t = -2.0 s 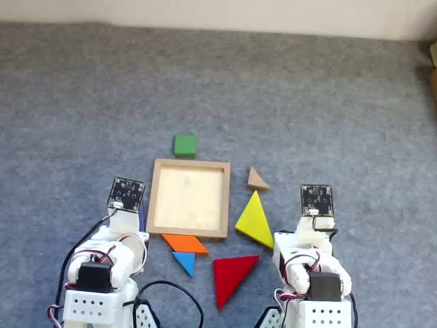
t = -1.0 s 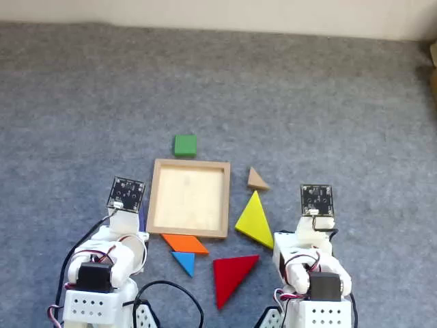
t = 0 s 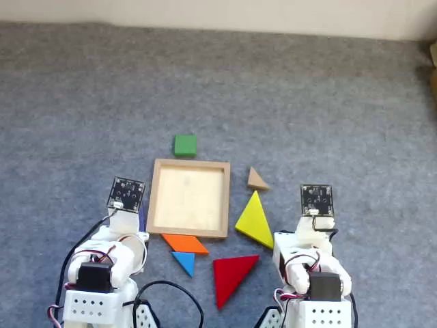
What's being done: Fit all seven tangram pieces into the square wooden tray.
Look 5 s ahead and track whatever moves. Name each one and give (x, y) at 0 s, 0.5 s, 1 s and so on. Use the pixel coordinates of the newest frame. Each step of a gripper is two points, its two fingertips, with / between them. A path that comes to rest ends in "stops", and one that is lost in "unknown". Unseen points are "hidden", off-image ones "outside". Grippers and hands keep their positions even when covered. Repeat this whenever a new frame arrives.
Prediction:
right gripper: (298, 234)/(304, 234) (298, 234)/(304, 234) (299, 227)/(306, 227) (299, 207)/(306, 207) (272, 208)/(279, 206) (252, 224)/(259, 220) (244, 228)/(258, 222) (242, 227)/(271, 214) (242, 228)/(273, 215) (242, 226)/(273, 215) (243, 222)/(272, 213)

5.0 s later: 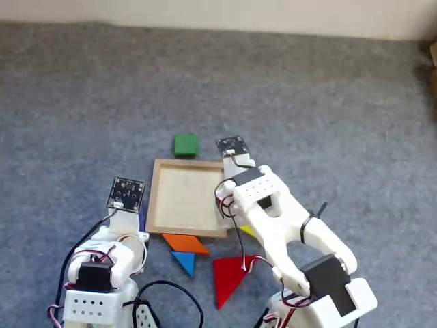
large yellow triangle: (257, 221) (257, 221) (262, 225) (266, 237) (267, 240) (268, 241) (270, 243) (273, 249) (277, 251) hidden hidden
right gripper: (243, 222)/(272, 213) (243, 223)/(272, 213) (249, 224)/(277, 215) (253, 229)/(281, 217) (255, 236)/(282, 222) (256, 245)/(282, 228) (257, 254)/(282, 234) (261, 261)/(283, 239) (265, 264)/(287, 241) (266, 261)/(290, 239) (265, 253)/(290, 233)

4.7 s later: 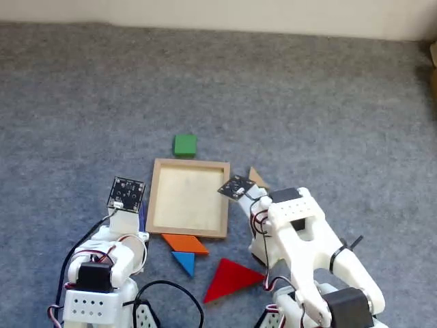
large yellow triangle: hidden (277, 235) (275, 227) (274, 225) (274, 225) (274, 225) (274, 225) (274, 225) (272, 224) (269, 224) (266, 223)
right gripper: (267, 260)/(291, 238) (264, 248)/(289, 229) (259, 228)/(286, 213) (244, 221)/(272, 207) (249, 229)/(277, 213) (251, 234)/(278, 215) stops

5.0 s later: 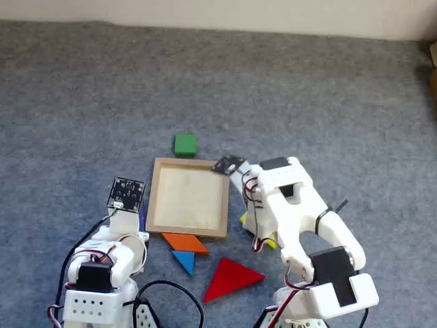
right gripper: (255, 235)/(278, 212) (251, 230)/(276, 212) (247, 225)/(275, 212) (245, 221)/(274, 210) (243, 217)/(273, 208) (241, 215)/(272, 207) (239, 216)/(270, 208) (239, 217)/(271, 208) (242, 220)/(272, 211) (243, 223)/(273, 213) (244, 224)/(273, 213)

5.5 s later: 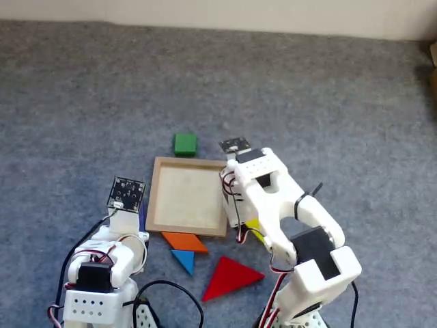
large yellow triangle: (262, 221) (262, 221) (259, 218) (258, 217) (258, 217) (259, 217) (260, 216) (263, 211) (256, 208) (235, 205) (222, 200)
right gripper: (244, 225)/(272, 214) (244, 223)/(272, 214) (240, 219)/(269, 212) (239, 215)/(269, 212) (239, 214)/(269, 212) (239, 214)/(270, 212) (241, 211)/(271, 210) (244, 207)/(274, 205) (238, 207)/(267, 202) (217, 207)/(246, 201) (204, 203)/(233, 198)

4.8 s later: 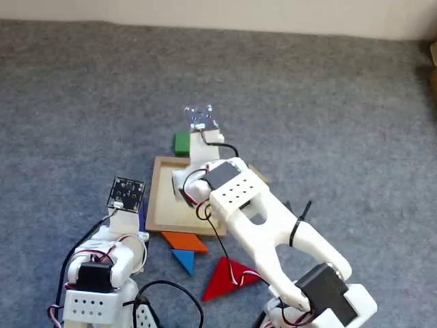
small tan triangle: (256, 177) (256, 177) (256, 177) (256, 177) hidden hidden hidden (260, 187) (260, 193) stops
right gripper: (204, 202)/(234, 197) (204, 203)/(233, 198) (203, 204)/(232, 198) (207, 202)/(235, 196) (229, 192)/(255, 183) (243, 186)/(269, 175) (247, 184)/(271, 173) (250, 185)/(272, 173) (251, 190)/(272, 177) (253, 198)/(272, 184) (253, 197)/(268, 187)

